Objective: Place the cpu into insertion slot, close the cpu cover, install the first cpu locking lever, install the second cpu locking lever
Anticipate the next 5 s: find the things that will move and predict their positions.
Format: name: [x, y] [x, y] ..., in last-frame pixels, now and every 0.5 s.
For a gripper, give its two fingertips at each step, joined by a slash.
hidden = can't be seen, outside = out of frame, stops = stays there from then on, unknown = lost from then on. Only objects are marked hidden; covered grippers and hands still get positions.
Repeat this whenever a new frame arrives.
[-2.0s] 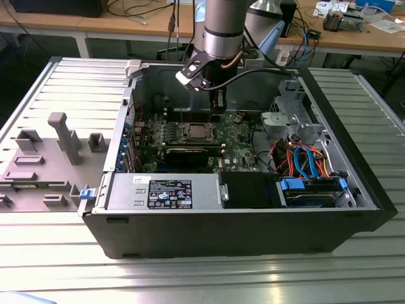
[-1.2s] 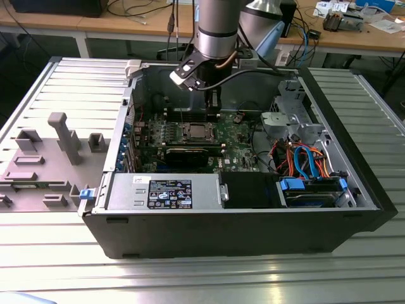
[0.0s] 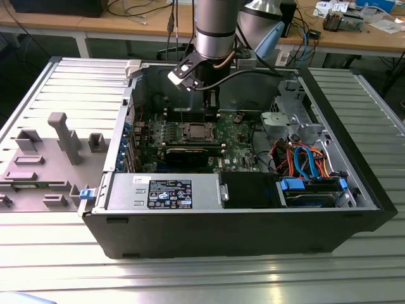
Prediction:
metal cpu locking lever: [210, 128] [210, 128] [209, 128] [208, 128] [208, 128] [207, 128] [206, 129] [203, 130] [201, 131] [199, 132] [197, 134]
gripper: [208, 121]/[208, 121] [207, 121]/[207, 121] [207, 121]/[207, 121] [207, 121]/[207, 121] [207, 121]/[207, 121] [207, 121]/[207, 121] [202, 122]/[202, 122] [197, 124]/[197, 124] [194, 125]/[194, 125] [190, 127]/[190, 127] [188, 129]/[188, 129]

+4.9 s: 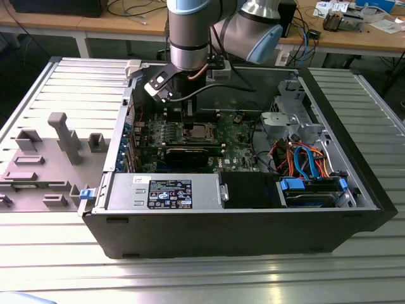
gripper: [189, 129]/[189, 128] [188, 131]/[188, 130] [188, 131]/[188, 131] [191, 130]/[191, 130] [198, 130]/[198, 130] [198, 130]/[198, 130] [198, 130]/[198, 130] [198, 130]/[198, 130] [198, 128]/[198, 128] [199, 125]/[199, 125] [199, 123]/[199, 123]

